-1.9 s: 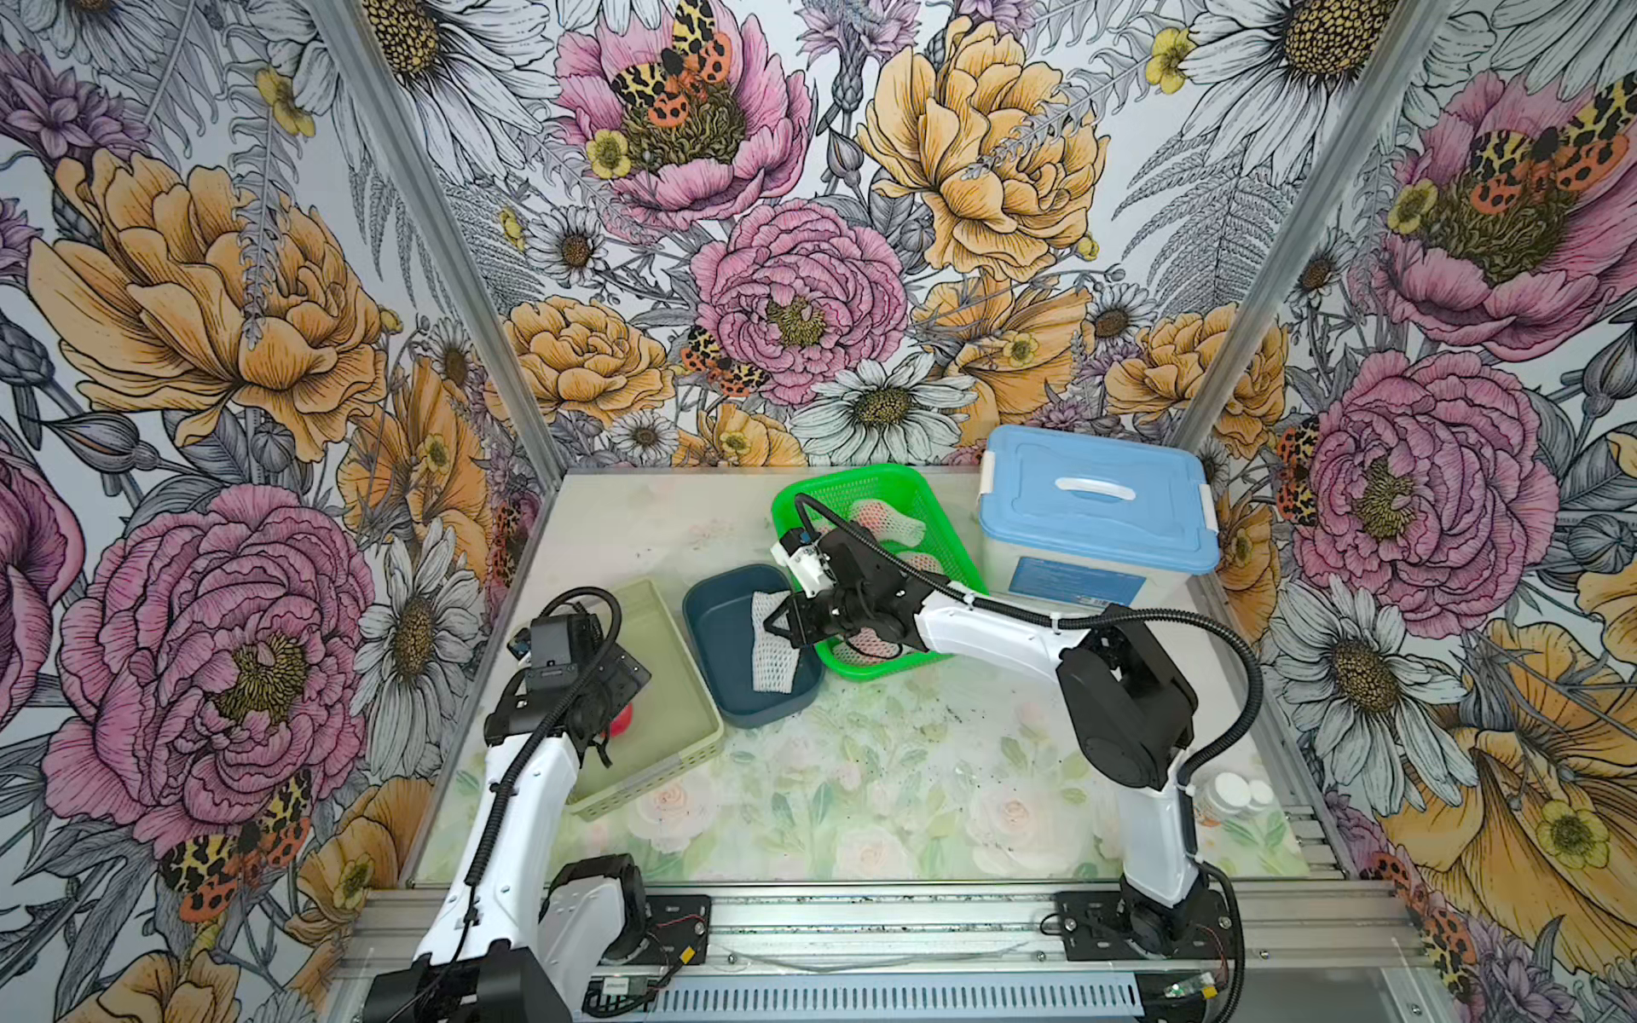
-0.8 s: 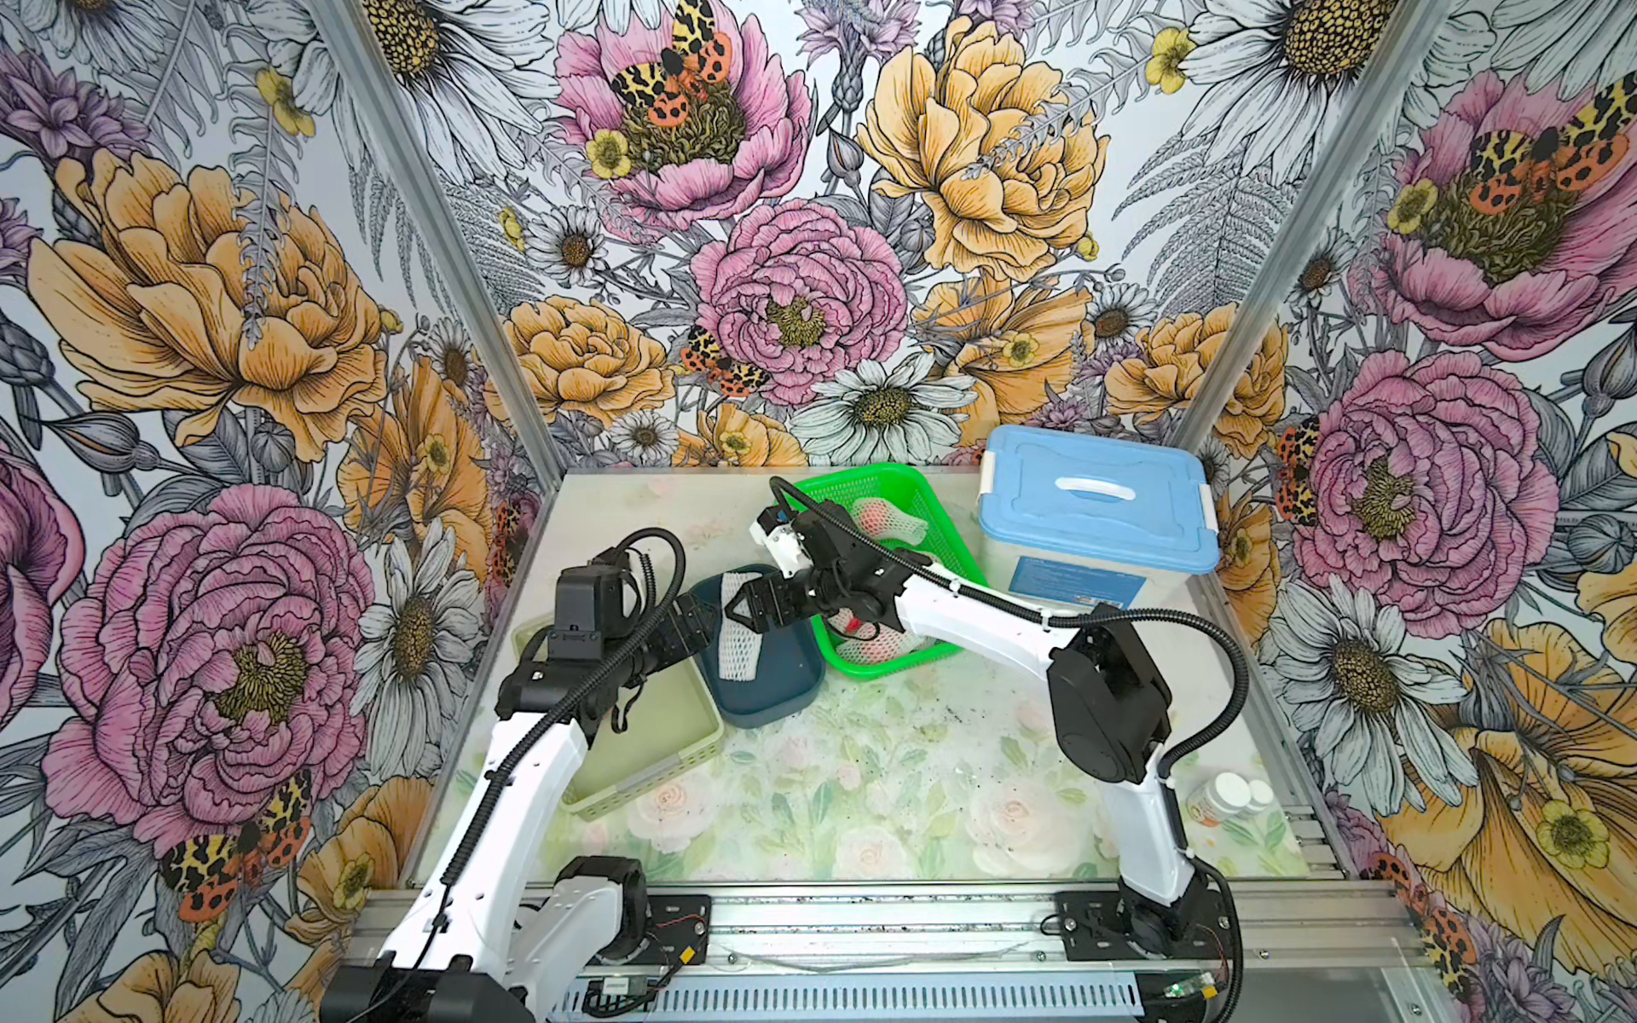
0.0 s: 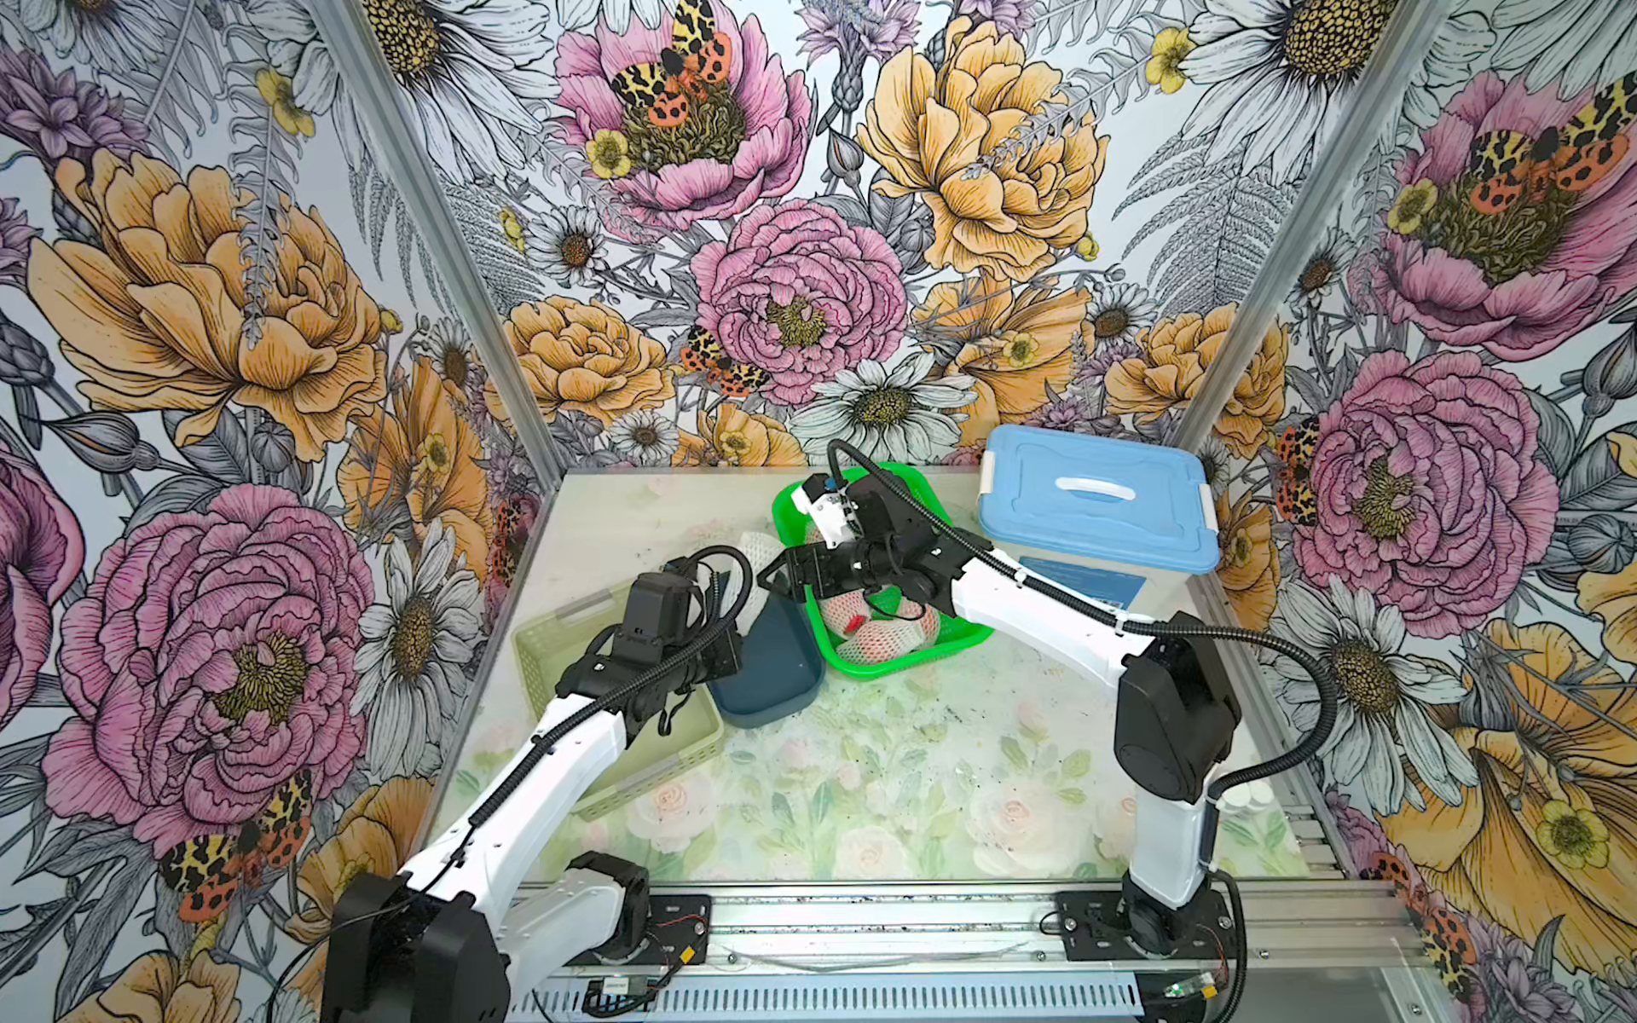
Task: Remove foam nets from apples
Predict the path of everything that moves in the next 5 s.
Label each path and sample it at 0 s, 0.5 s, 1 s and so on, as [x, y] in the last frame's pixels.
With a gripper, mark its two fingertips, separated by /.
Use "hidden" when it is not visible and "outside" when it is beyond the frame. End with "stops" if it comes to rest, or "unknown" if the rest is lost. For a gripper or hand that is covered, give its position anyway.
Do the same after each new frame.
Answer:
red apple: [872, 639] [872, 639] [872, 639] [872, 639] [877, 636] [871, 627] [855, 695] [857, 758] [874, 766] [894, 752] [908, 737]
white foam net: [877, 639] [877, 639] [877, 639] [877, 639] [880, 636] [875, 627] [862, 695] [862, 758] [876, 766] [895, 752] [908, 737]
robot's left gripper: [739, 640]/[740, 640] [723, 645]/[758, 635] [713, 643]/[771, 626] [719, 632]/[776, 616] [720, 630]/[777, 615] [723, 631]/[780, 615] [731, 630]/[787, 616] [742, 630]/[799, 622] [790, 710]/[848, 714] [805, 732]/[863, 735] [824, 731]/[881, 733]
robot's right gripper: [762, 577]/[802, 568] [802, 572]/[843, 566] [858, 562]/[902, 558] [889, 617]/[925, 612] [892, 627]/[900, 626] [896, 600]/[901, 598] [887, 660]/[891, 657] [870, 772]/[873, 768] [903, 754]/[909, 751] [924, 753]/[949, 746] [925, 764]/[958, 755]

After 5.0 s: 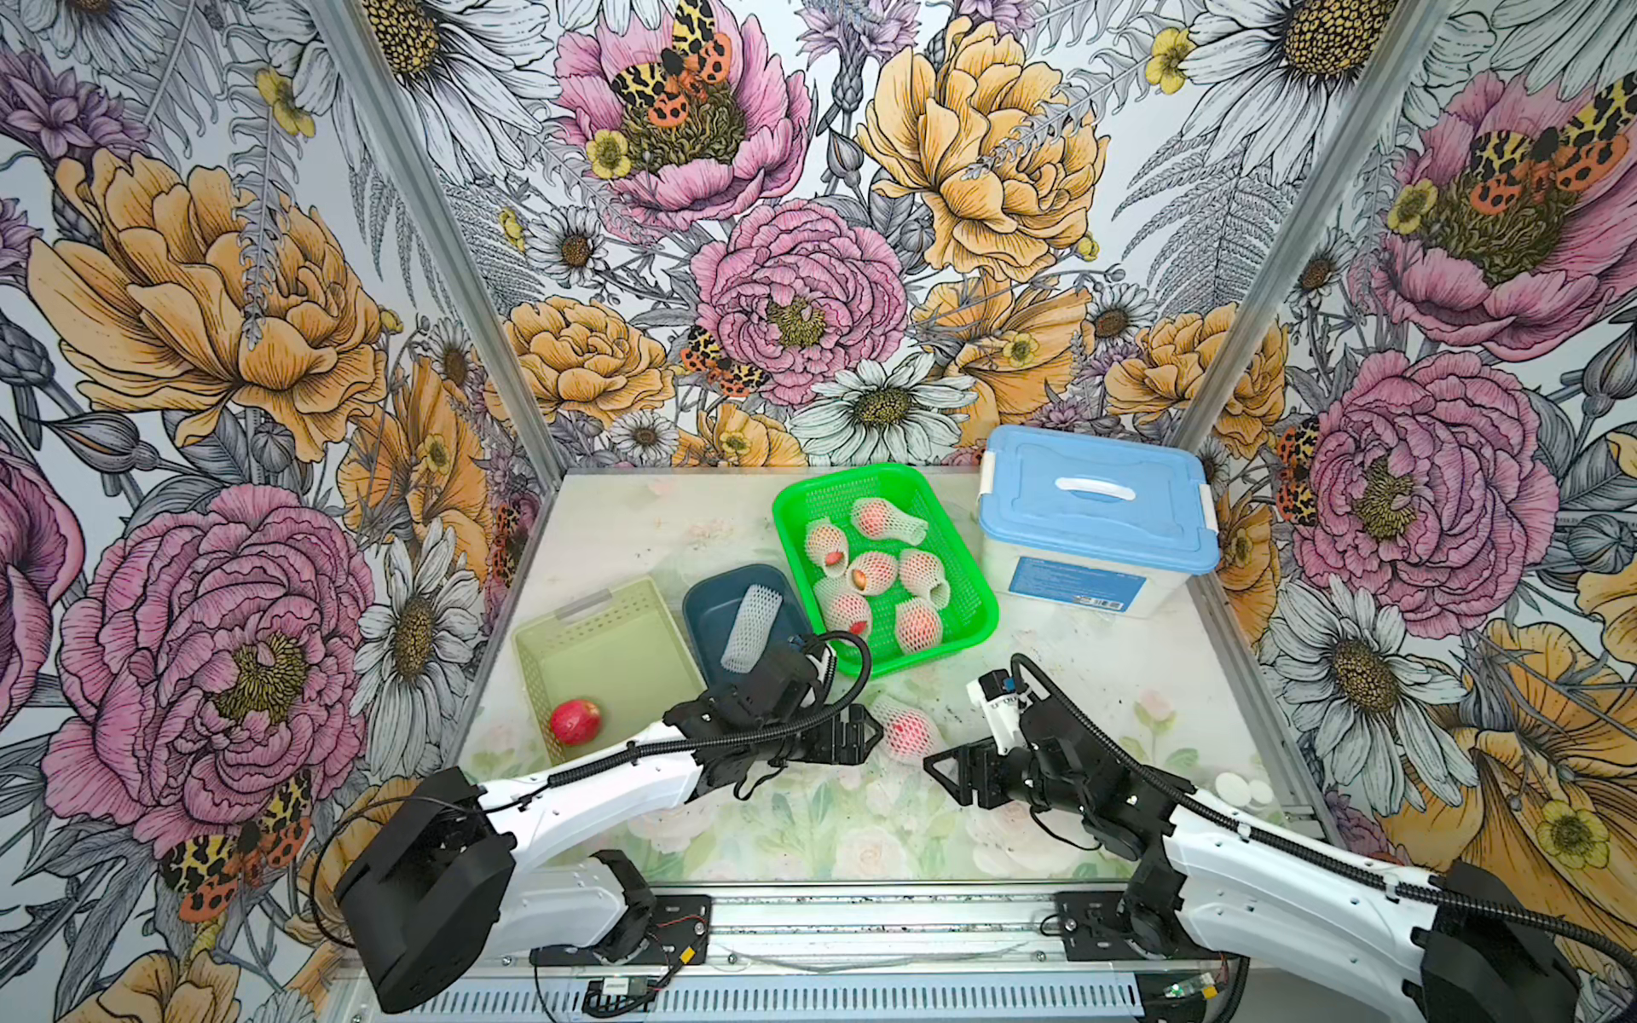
red apple: [908, 737] [908, 737] [905, 737] [900, 731] [890, 731] [882, 739] [877, 744] [876, 747] [871, 753] stops
white foam net: [908, 737] [908, 737] [905, 737] [898, 729] [890, 729] [882, 738] [877, 744] [876, 746] stops
robot's left gripper: [824, 731]/[881, 733] [833, 726]/[889, 728] [825, 711]/[879, 710] [810, 710]/[864, 705] [810, 710]/[863, 705] [814, 709]/[867, 704] [827, 718]/[877, 712] [832, 728]/[855, 722] [823, 745]/[835, 742] [832, 746]/[841, 743] [838, 752]/[853, 748]
robot's right gripper: [925, 764]/[958, 755] [915, 765]/[953, 747] [902, 766]/[939, 738] [898, 761]/[923, 741] [901, 763]/[913, 752] [902, 765]/[903, 764] [898, 771]/[903, 766] [897, 770]/[899, 767] [891, 779]/[893, 777] stops

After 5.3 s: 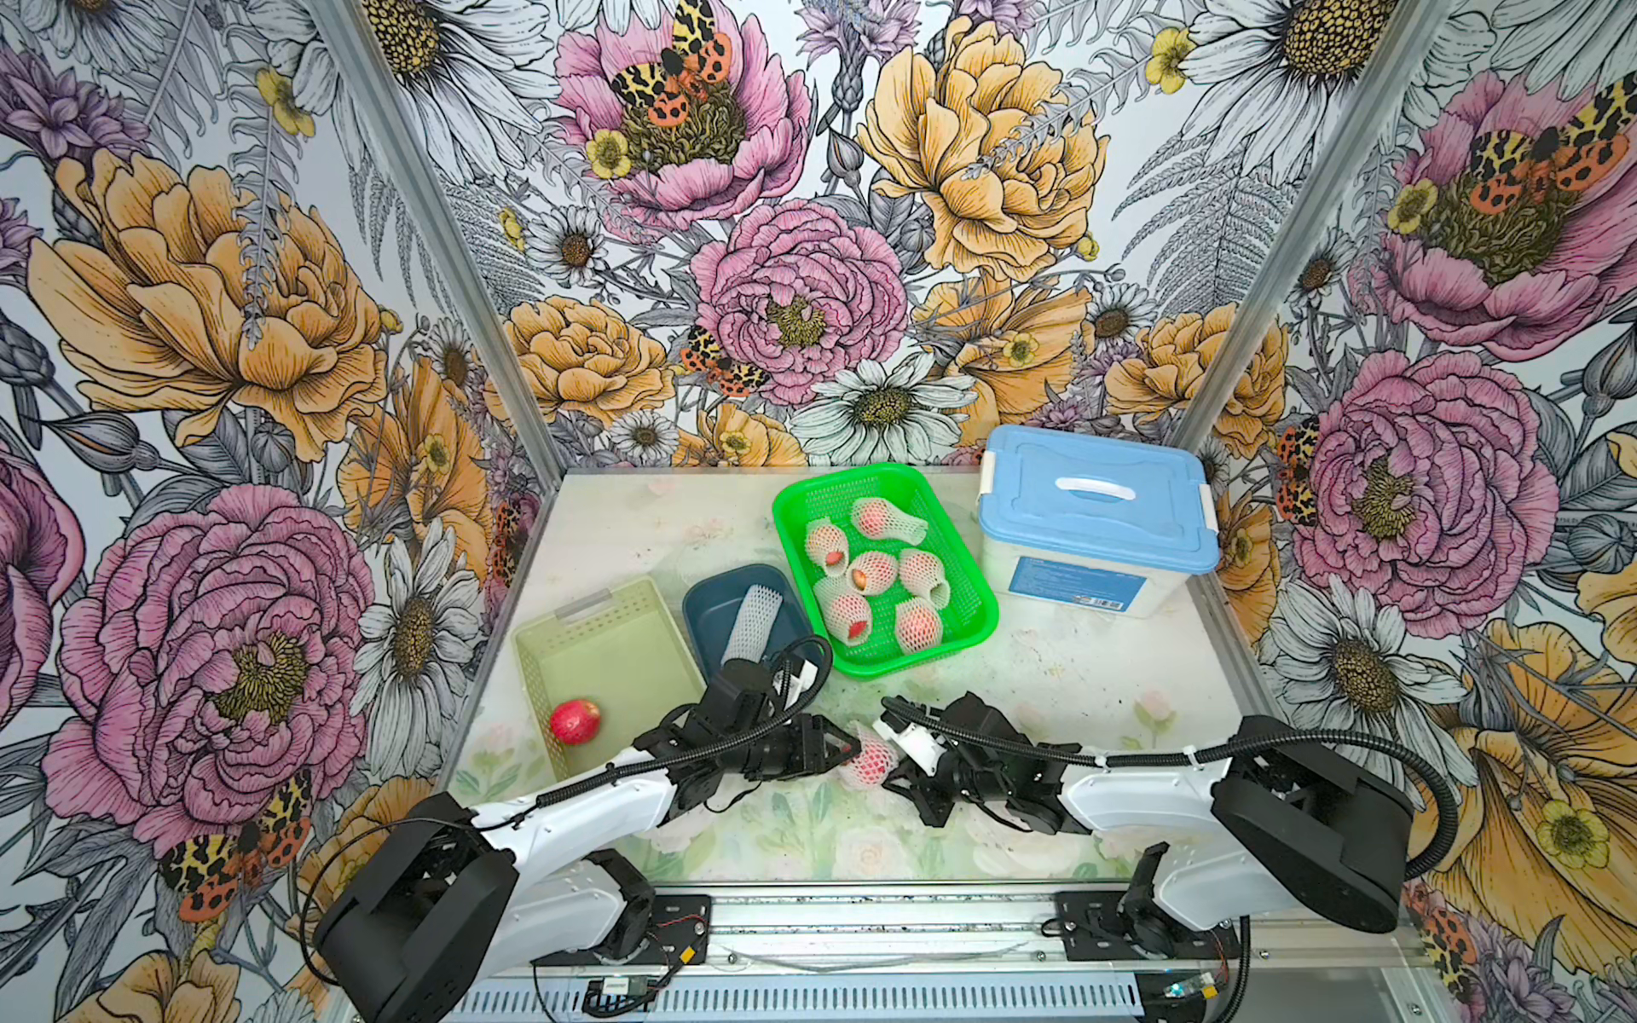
robot's left gripper: [840, 754]/[860, 749] [841, 759]/[864, 754] [837, 760]/[863, 754] [807, 728]/[834, 718] [798, 727]/[832, 714] stops
robot's right gripper: [882, 783]/[883, 780] [883, 781]/[884, 778] [882, 771]/[883, 768] [872, 763]/[873, 760] [883, 787]/[897, 765] [865, 775]/[892, 730] [854, 790]/[883, 731] [844, 784]/[864, 742] [844, 784]/[859, 751] [848, 780]/[856, 760] [860, 778]/[861, 774]

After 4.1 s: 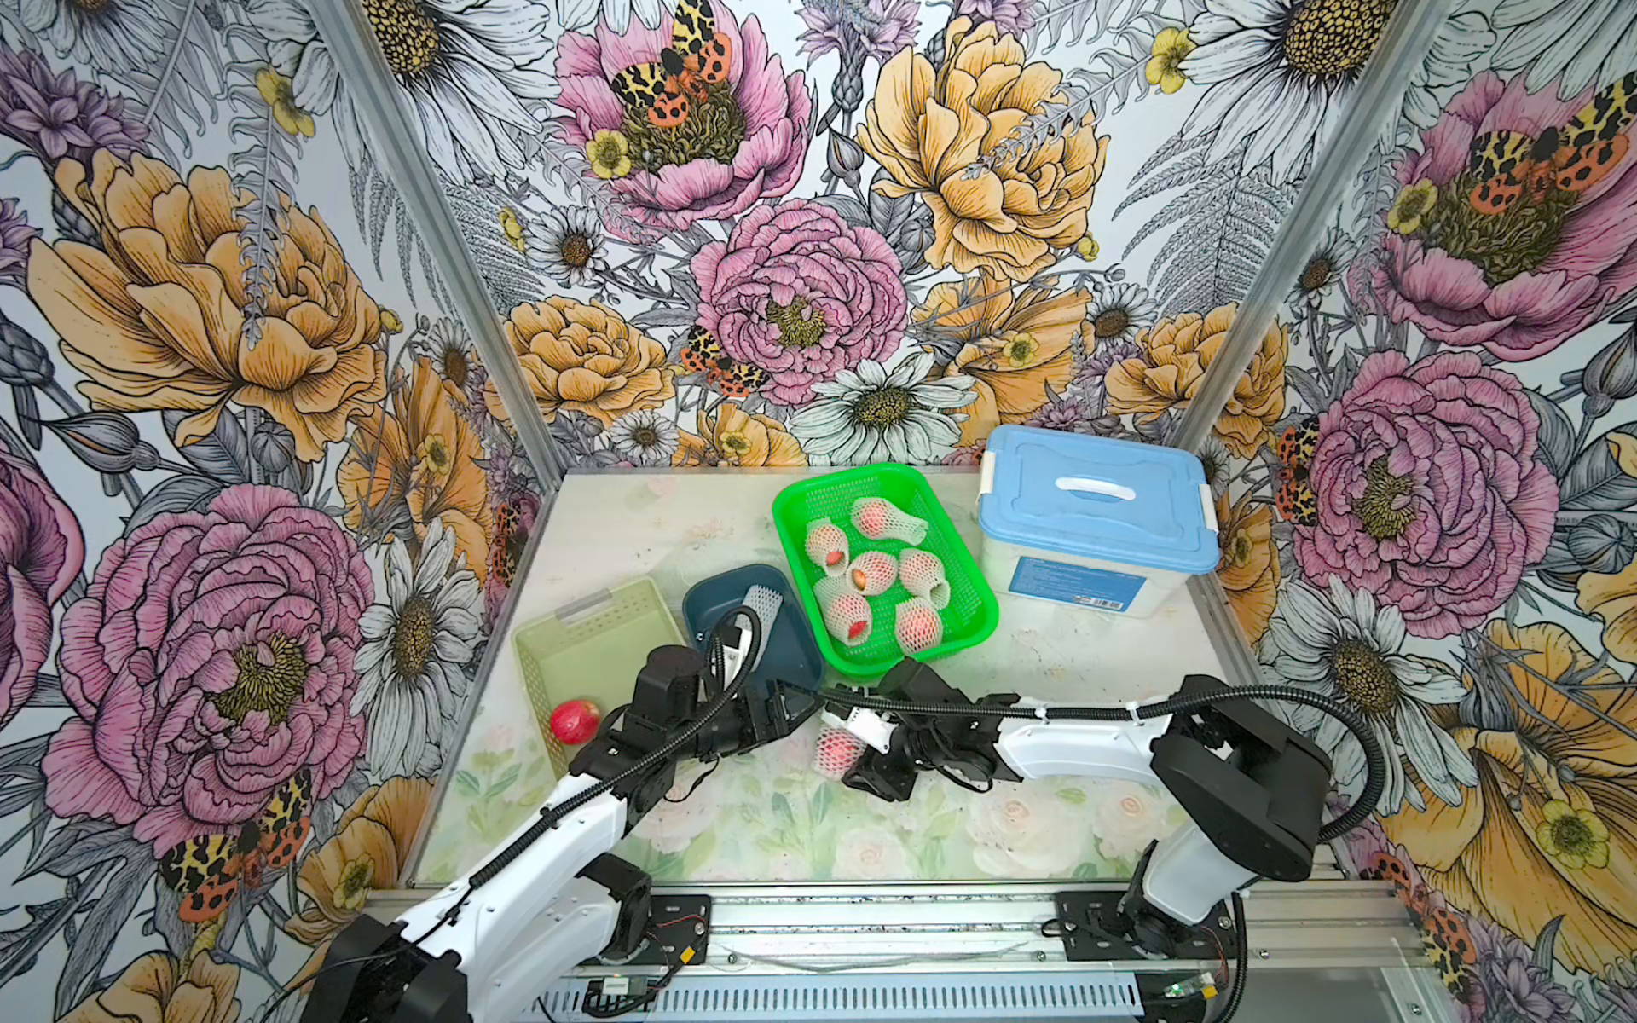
robot's left gripper: [790, 715]/[822, 699] [790, 715]/[822, 700] [801, 727]/[833, 714] [802, 758]/[828, 742] [805, 759]/[828, 744] [817, 747]/[836, 734] [824, 748]/[844, 737] [816, 748]/[836, 736] [823, 748]/[839, 738] [831, 755]/[850, 745] [841, 747]/[863, 735]

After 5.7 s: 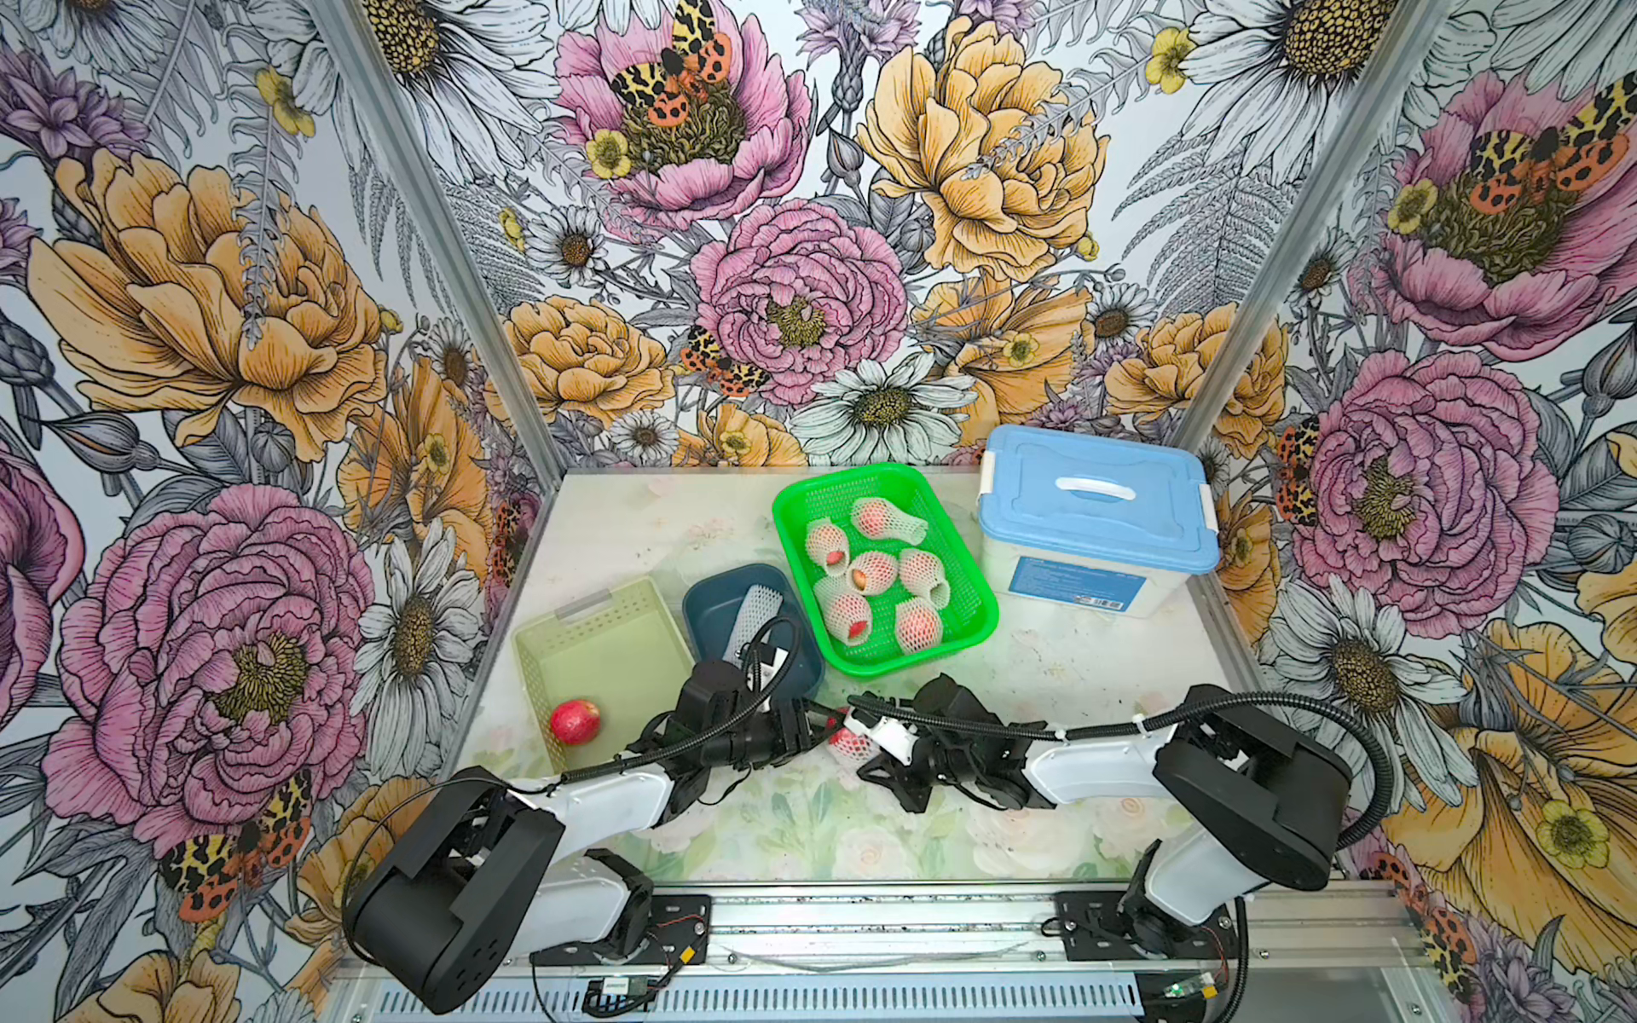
red apple: [847, 734] [844, 733] [841, 732] [840, 731] [836, 734] [835, 736] [829, 730] [808, 702] [755, 686] [677, 696] [664, 734]
white foam net: [854, 739] [854, 738] [852, 737] [853, 738] [849, 739] [851, 741] [855, 742] [854, 740] [828, 710] [778, 649] [745, 603]
robot's left gripper: [825, 732]/[845, 721] [809, 725]/[825, 717] [805, 740]/[836, 726] [818, 741]/[840, 732] [810, 729]/[831, 721] [816, 738]/[842, 728] [815, 733]/[834, 725] [801, 715]/[820, 707] [725, 676]/[748, 663] [651, 709]/[678, 685] [613, 733]/[652, 687]
robot's right gripper: [859, 775]/[861, 772] [856, 767]/[857, 764] [855, 765]/[857, 761] [854, 769]/[856, 765] [857, 772]/[858, 768] [858, 772]/[859, 769] [859, 772]/[860, 769] [865, 768]/[866, 765] [863, 761]/[864, 757] [787, 669]/[789, 666] [752, 627]/[754, 625]

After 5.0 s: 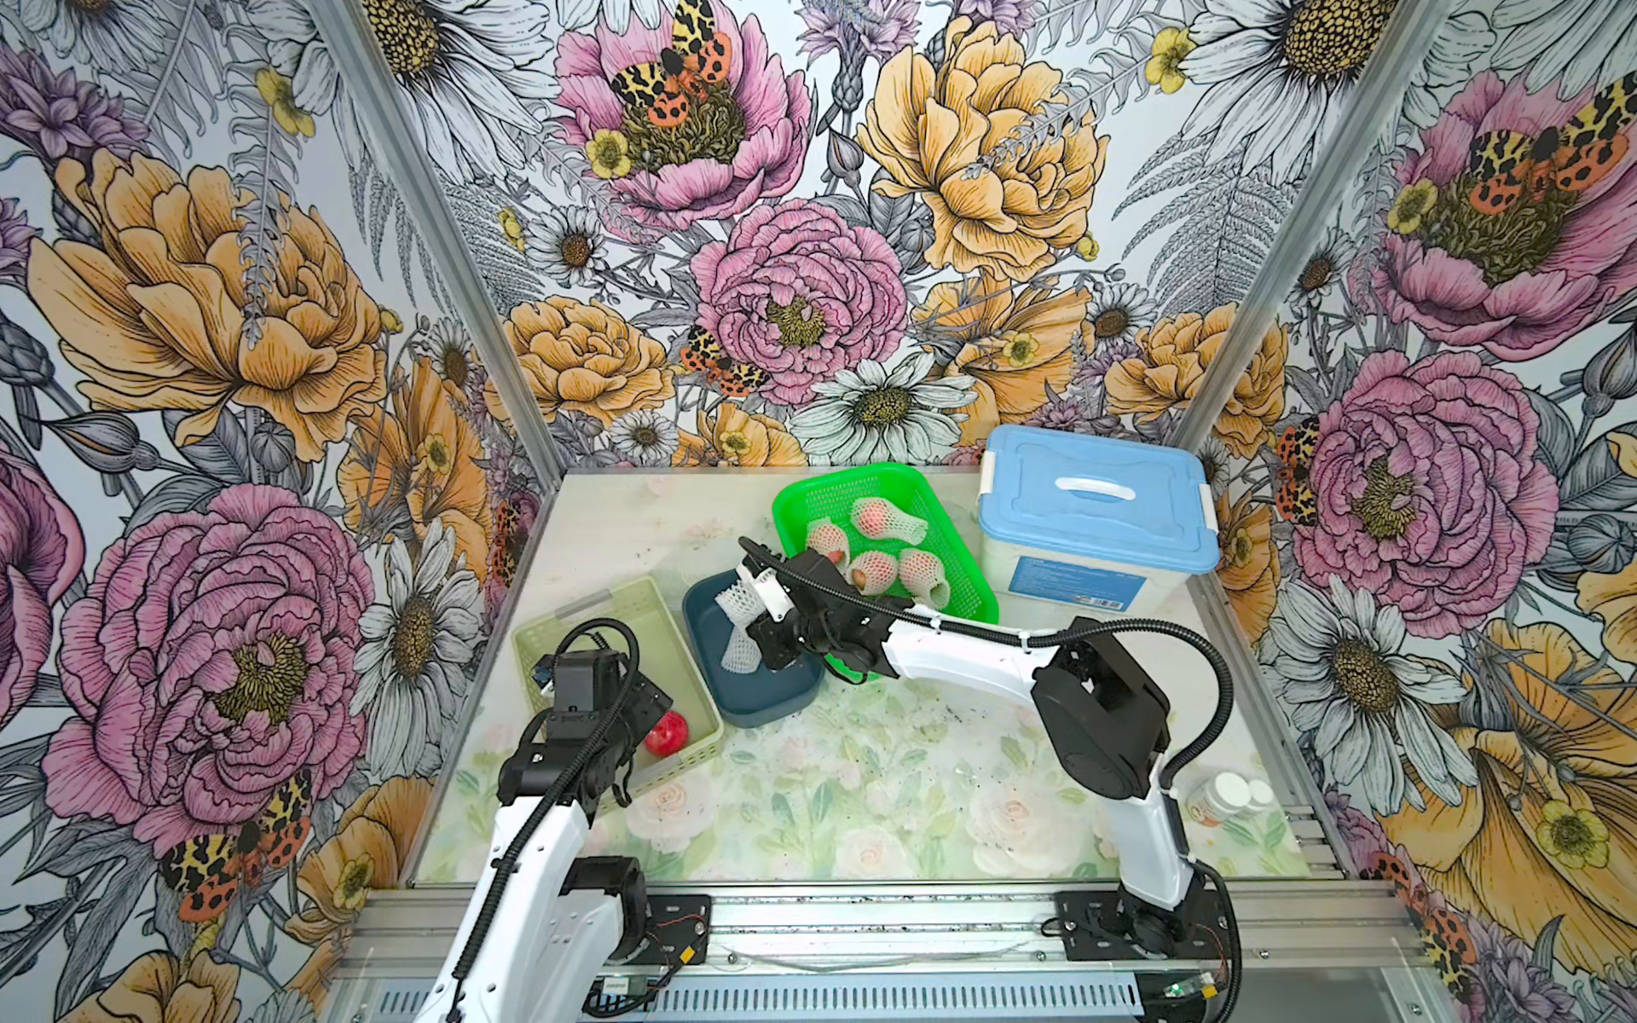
white foam net: [744, 604] [752, 591] [723, 610] [722, 605] [727, 615] [739, 647] [783, 632] [780, 629] [780, 629] [780, 629] hidden
apple in foam net: hidden hidden hidden hidden hidden hidden [844, 609] [844, 609] [845, 611] [847, 614] [875, 677]
robot's left gripper: [614, 732]/[653, 688] [628, 700]/[674, 655] [640, 673]/[688, 633] [664, 638]/[699, 610] [710, 611]/[727, 599] [714, 609]/[722, 603] [740, 600]/[775, 585] [701, 590]/[756, 566] [679, 596]/[736, 576] [686, 602]/[744, 583] [720, 607]/[777, 592]
robot's right gripper: [751, 628]/[754, 626] [752, 616]/[756, 614] [726, 637]/[768, 619] [727, 630]/[770, 610] [725, 647]/[766, 621] [758, 653]/[801, 626] [839, 618]/[886, 600] [850, 605]/[898, 594] [833, 613]/[877, 602] [838, 610]/[866, 602] [856, 607]/[885, 592]

